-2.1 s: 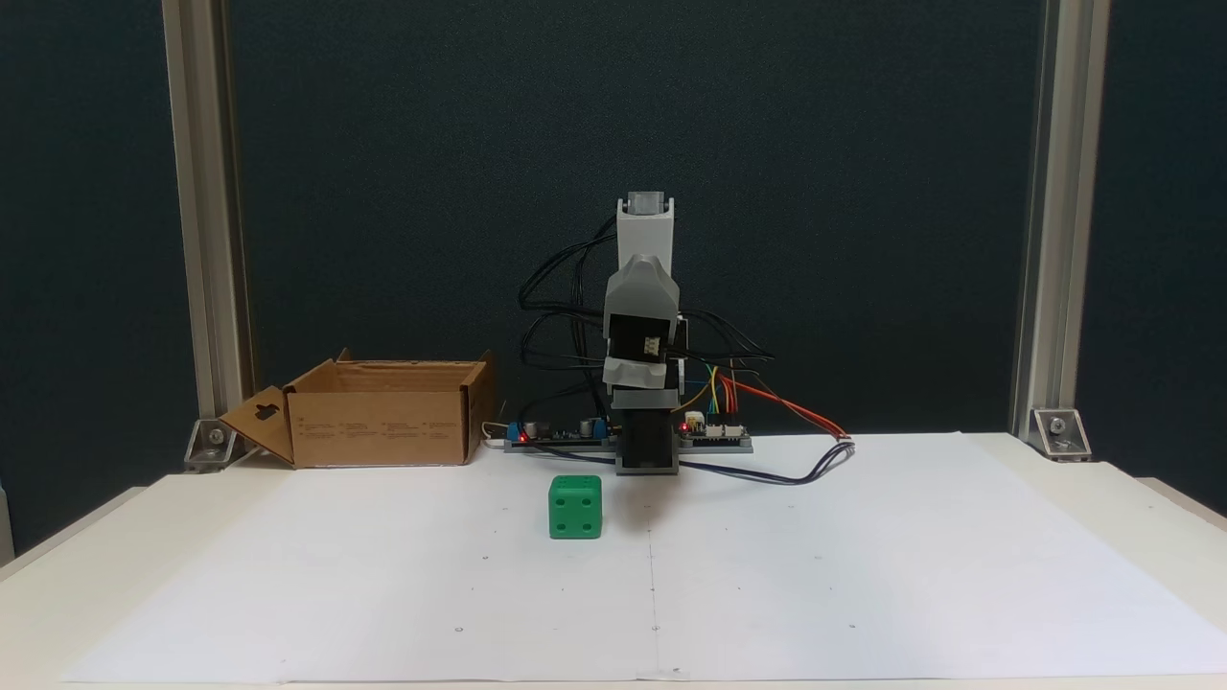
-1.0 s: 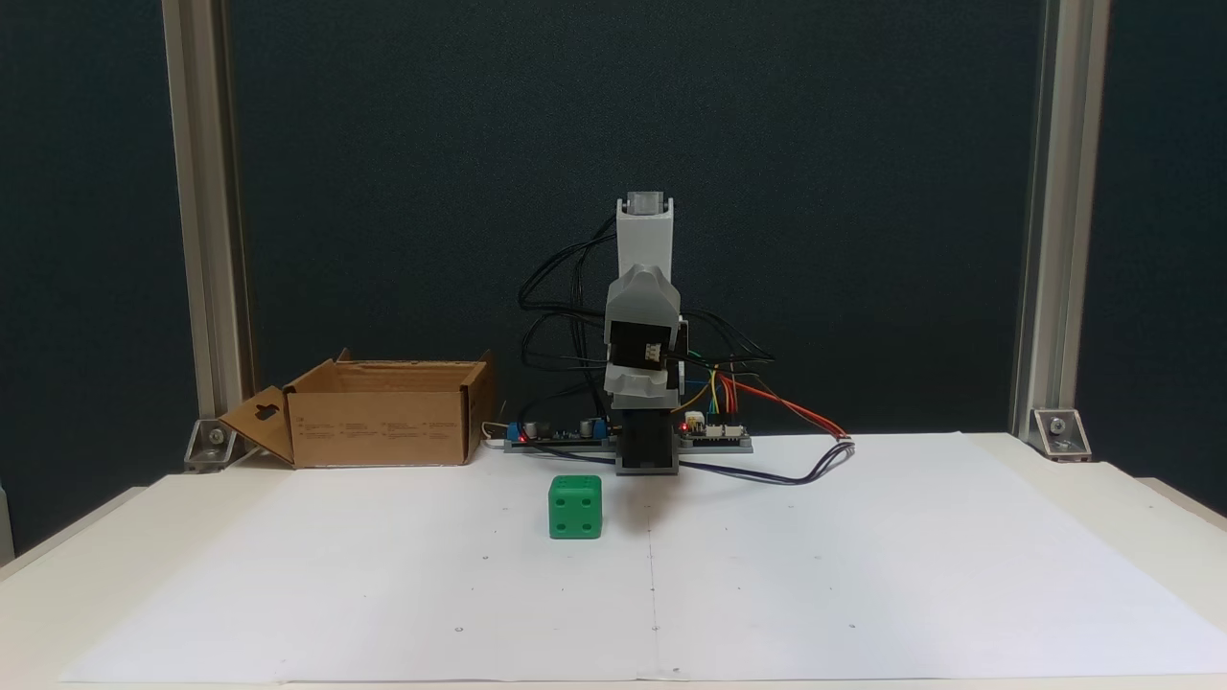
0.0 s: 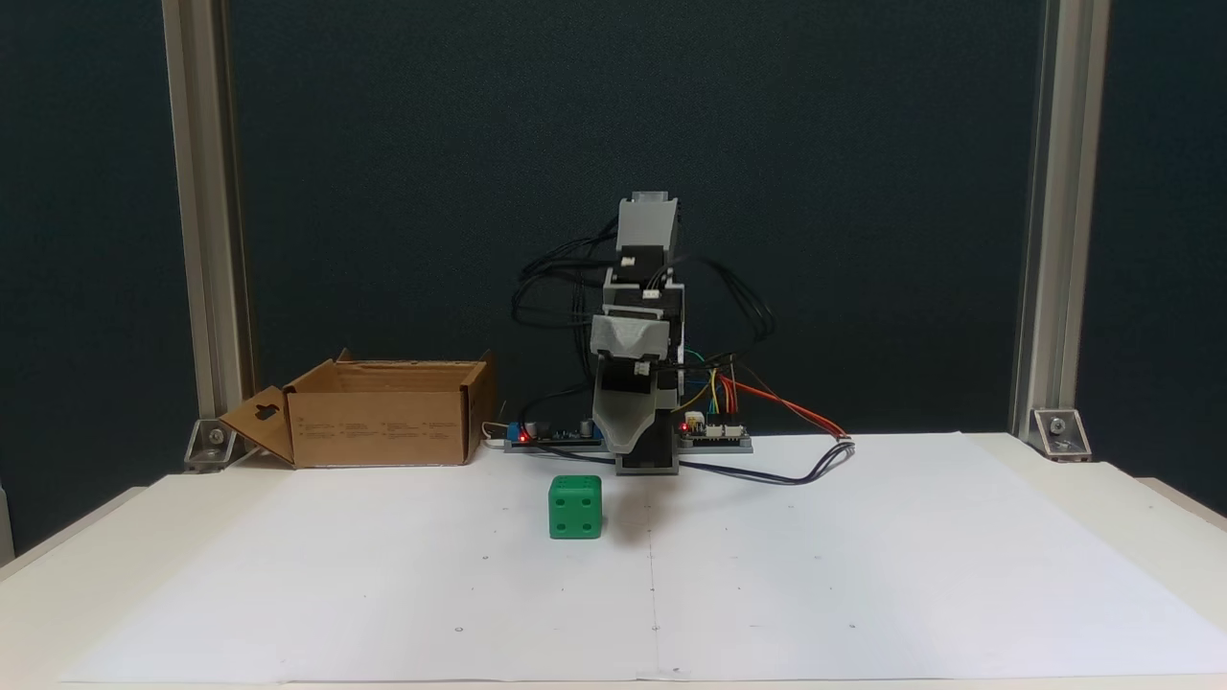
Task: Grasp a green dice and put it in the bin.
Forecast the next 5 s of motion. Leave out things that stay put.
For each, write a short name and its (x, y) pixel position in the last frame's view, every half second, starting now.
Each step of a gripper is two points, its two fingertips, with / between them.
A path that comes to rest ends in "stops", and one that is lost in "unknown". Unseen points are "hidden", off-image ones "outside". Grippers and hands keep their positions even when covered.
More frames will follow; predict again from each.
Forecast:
grey robot gripper: (627, 347)/(621, 448) (615, 383)/(619, 426) (587, 358)/(613, 370) (558, 374)/(575, 378) (561, 389)/(573, 385) (562, 403)/(574, 395) (553, 416)/(570, 405) (558, 429)/(574, 414) (560, 454)/(576, 436) (560, 483)/(577, 462) (561, 490)/(578, 466)

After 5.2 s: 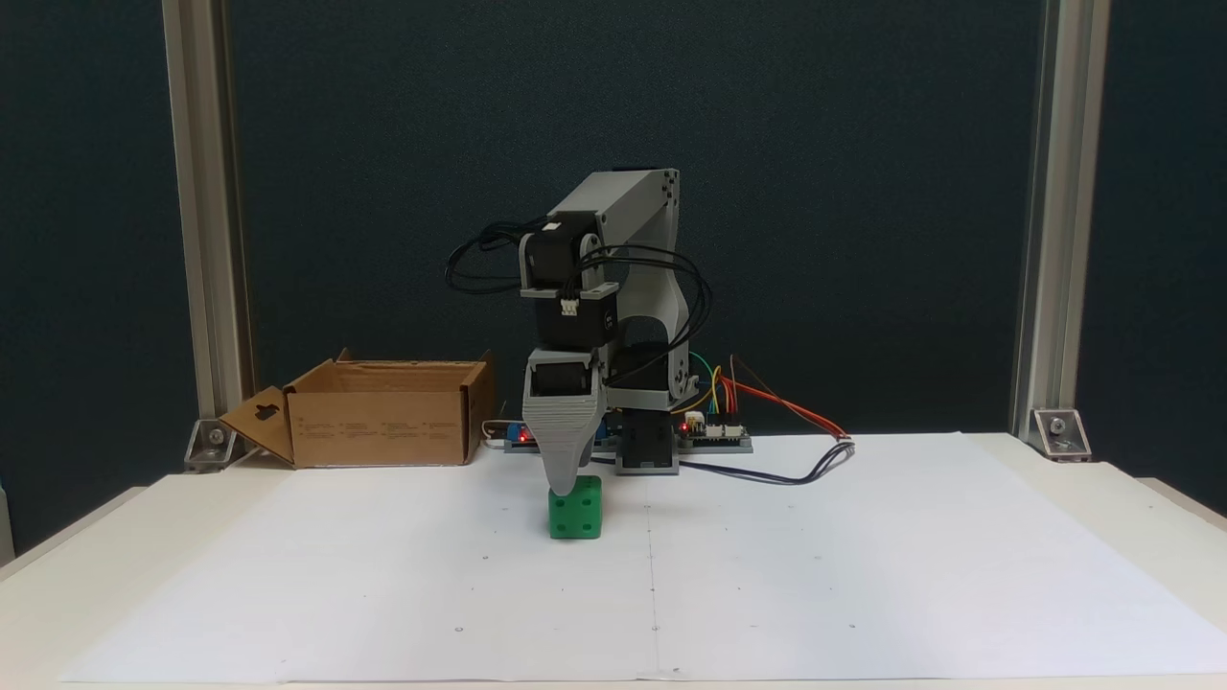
green dice: (575, 506) (575, 506) (575, 506) (575, 506) (575, 506) (575, 508) (573, 500) (512, 414) (450, 328) (398, 307) (385, 345)
grey robot gripper: (562, 493)/(579, 468) (564, 510)/(580, 483) (564, 524)/(581, 493) (562, 533)/(579, 501) (564, 546)/(581, 508) (569, 542)/(581, 510) (567, 533)/(579, 504) (492, 437)/(525, 425) (416, 341)/(470, 346) (364, 317)/(423, 326) (356, 357)/(413, 358)

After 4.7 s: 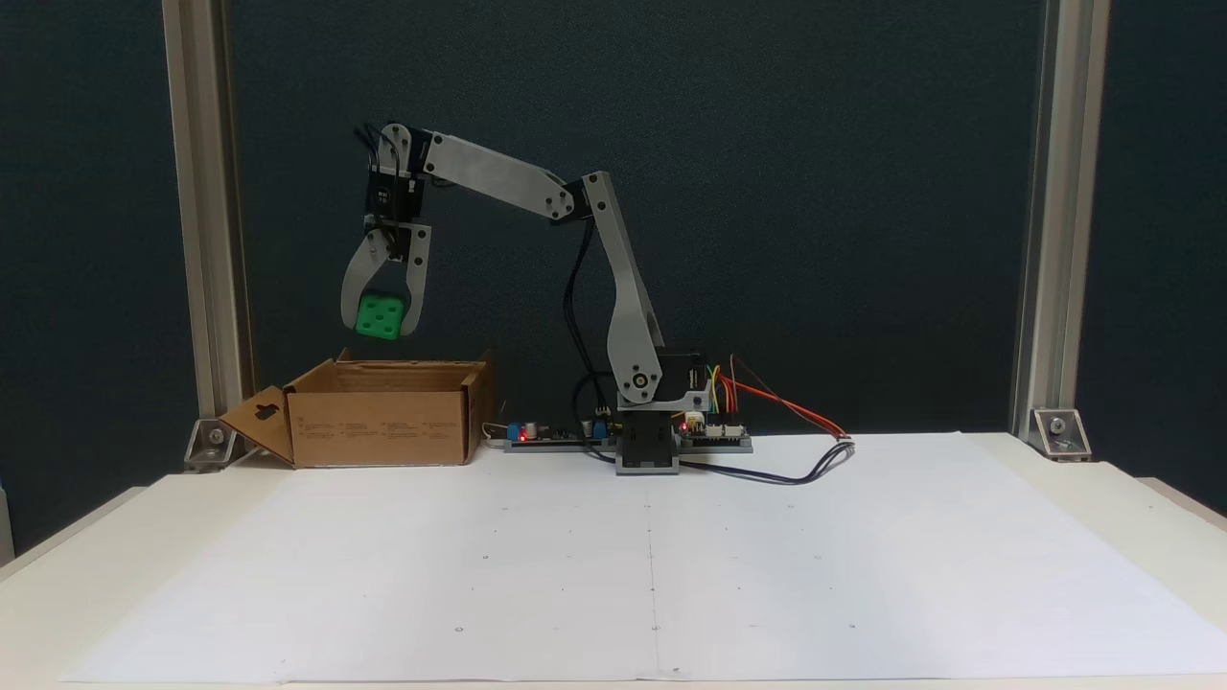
green dice: (380, 316) (389, 364) hidden hidden hidden hidden hidden hidden hidden hidden hidden
grey robot gripper: (349, 326)/(406, 333) (360, 378)/(418, 374) (316, 312)/(396, 334) (452, 311)/(504, 339) (635, 326)/(644, 357) (608, 303)/(626, 382) (600, 275)/(617, 377) (619, 281)/(631, 382) (624, 271)/(633, 339) (626, 260)/(629, 278) (627, 270)/(629, 288)

